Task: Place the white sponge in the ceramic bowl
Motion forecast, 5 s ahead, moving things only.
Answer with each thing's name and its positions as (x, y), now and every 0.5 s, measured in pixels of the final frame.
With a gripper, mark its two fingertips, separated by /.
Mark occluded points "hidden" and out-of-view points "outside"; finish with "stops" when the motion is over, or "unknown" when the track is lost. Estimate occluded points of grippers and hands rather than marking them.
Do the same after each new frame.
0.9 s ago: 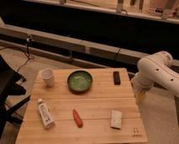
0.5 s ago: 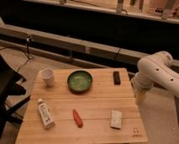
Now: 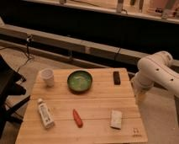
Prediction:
robot's right gripper: (138, 104)/(133, 84) (138, 104)/(133, 84) (138, 104)/(133, 84) (137, 106)/(131, 85) (136, 107)/(130, 86) (135, 108)/(129, 87) (134, 109)/(128, 88) (133, 110)/(127, 90) (132, 111)/(125, 91) (131, 113)/(124, 92) (129, 114)/(122, 94)

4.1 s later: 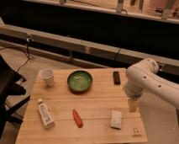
robot's right gripper: (132, 112)/(125, 91) (130, 113)/(123, 93) (129, 114)/(122, 94) (128, 116)/(121, 95) (127, 117)/(120, 97) (125, 118)/(119, 98) (125, 119)/(119, 99) (125, 120)/(119, 99) (124, 120)/(119, 100) stops

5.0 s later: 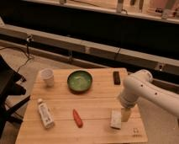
robot's right gripper: (124, 121)/(119, 101) (124, 121)/(119, 101) (123, 122)/(119, 102) (123, 122)/(119, 102) (122, 123)/(118, 103) (121, 123)/(118, 103) (121, 123)/(118, 104) (121, 124)/(118, 104) stops

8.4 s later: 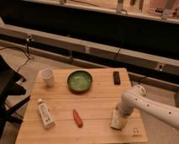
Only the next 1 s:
white sponge: (118, 120) (116, 118) (114, 119)
robot's right gripper: (121, 125)/(118, 109) (120, 119)/(119, 114) (118, 117)/(118, 116)

